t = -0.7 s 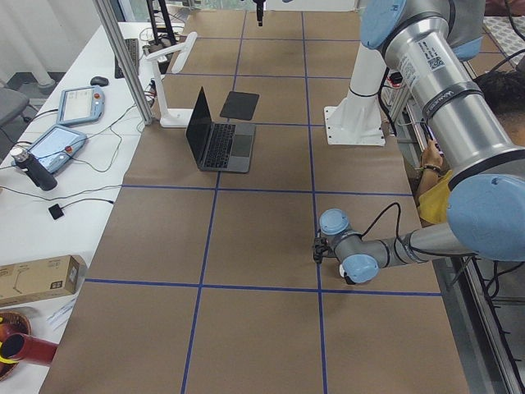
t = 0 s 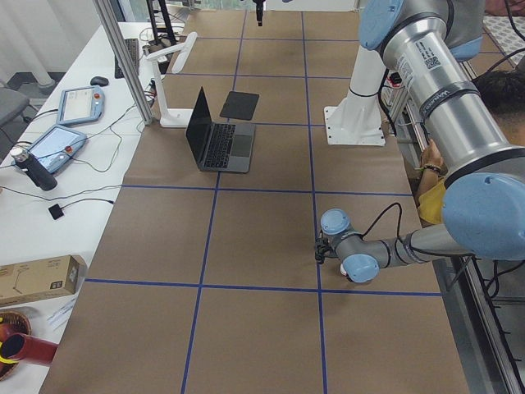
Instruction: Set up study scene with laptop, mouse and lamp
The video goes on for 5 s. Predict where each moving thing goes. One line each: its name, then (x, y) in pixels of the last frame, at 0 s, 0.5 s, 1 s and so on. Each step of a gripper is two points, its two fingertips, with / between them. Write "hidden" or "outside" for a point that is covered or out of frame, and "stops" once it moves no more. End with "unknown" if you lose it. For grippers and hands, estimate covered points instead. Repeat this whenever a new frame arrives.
white computer mouse: (354, 271) hidden hidden hidden (300, 136) (280, 113) (262, 101) (247, 100) (239, 102) (236, 106) hidden
robot's left gripper: (356, 278)/(357, 263) (355, 259)/(355, 245) (350, 225)/(350, 210) (325, 184)/(324, 171) (300, 140)/(299, 130) (279, 115)/(278, 107) (260, 105)/(260, 98) (246, 106)/(246, 98) (237, 109)/(238, 101) (236, 109)/(237, 97) (239, 108)/(241, 95)
robot's right gripper: (261, 30)/(262, 21) (261, 30)/(261, 21) (261, 29)/(261, 20) (261, 25)/(262, 17) (266, 18)/(265, 9) (269, 12)/(267, 5) stops

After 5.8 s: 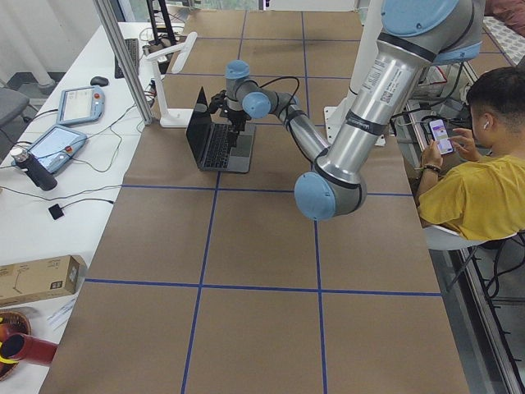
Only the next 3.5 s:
robot's left gripper: (234, 149)/(242, 135) (224, 199)/(238, 182) (241, 265)/(252, 240) (250, 292)/(260, 263) (251, 287)/(261, 258) stops

